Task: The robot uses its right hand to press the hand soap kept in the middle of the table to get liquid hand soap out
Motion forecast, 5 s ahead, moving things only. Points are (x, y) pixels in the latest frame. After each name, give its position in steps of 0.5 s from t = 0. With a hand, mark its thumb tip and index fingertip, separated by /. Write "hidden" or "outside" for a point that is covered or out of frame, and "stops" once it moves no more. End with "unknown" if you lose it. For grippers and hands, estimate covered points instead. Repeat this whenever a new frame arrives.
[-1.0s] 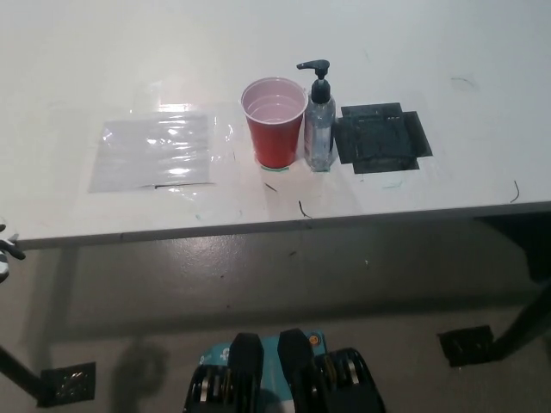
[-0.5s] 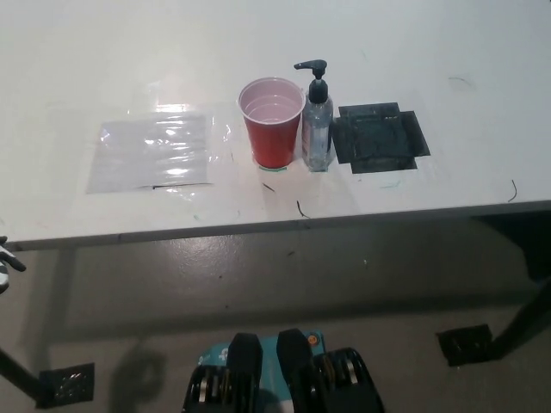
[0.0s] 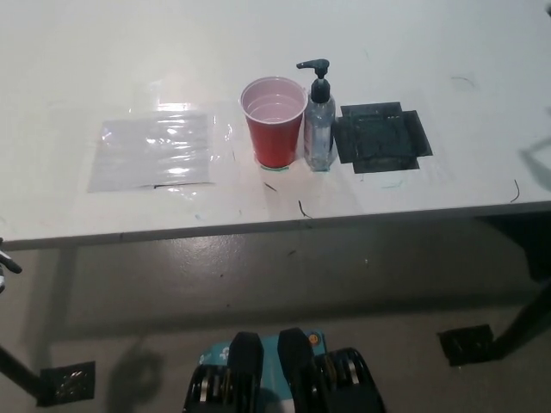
left hand: (21, 271)/(2, 240) (22, 273)/(3, 242) (25, 279)/(7, 248) (28, 268)/(12, 237) (31, 266)/(15, 233) (30, 264)/(14, 232) (31, 254)/(16, 220) (27, 247)/(11, 214) (24, 245)/(8, 210) (21, 242)/(5, 208) (20, 239)/(3, 205)
right hand: outside (431, 1)/(448, 0) (357, 34)/(353, 0) (297, 86)/(282, 0) (293, 121)/(268, 22) (299, 135)/(270, 43) (303, 140)/(263, 52) (324, 143)/(274, 63) (323, 145)/(278, 63) stops

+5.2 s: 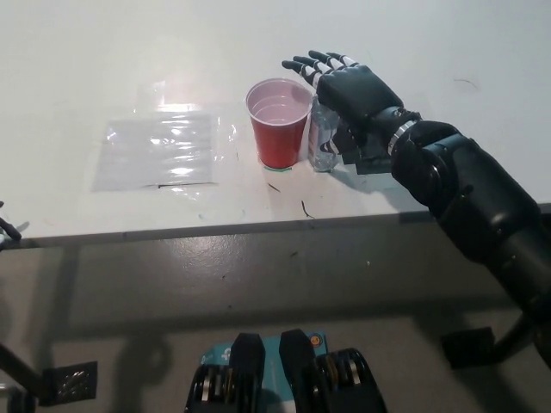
left hand: (20, 238)/(3, 204) (21, 251)/(4, 217) (19, 263)/(2, 230) (16, 271)/(0, 238) (13, 277)/(0, 246) (12, 280)/(0, 249) (11, 279)/(0, 248) (12, 282)/(0, 251) (15, 285)/(1, 255) stops
right hand: (321, 148)/(282, 64) (319, 148)/(277, 64) (331, 102)/(295, 32) (375, 50)/(358, 0) (448, 77)/(454, 0) (501, 167)/(523, 49) (514, 243)/(549, 157) (520, 266)/(549, 202) (528, 262)/(549, 208) (531, 254)/(549, 204) (531, 252)/(549, 203)

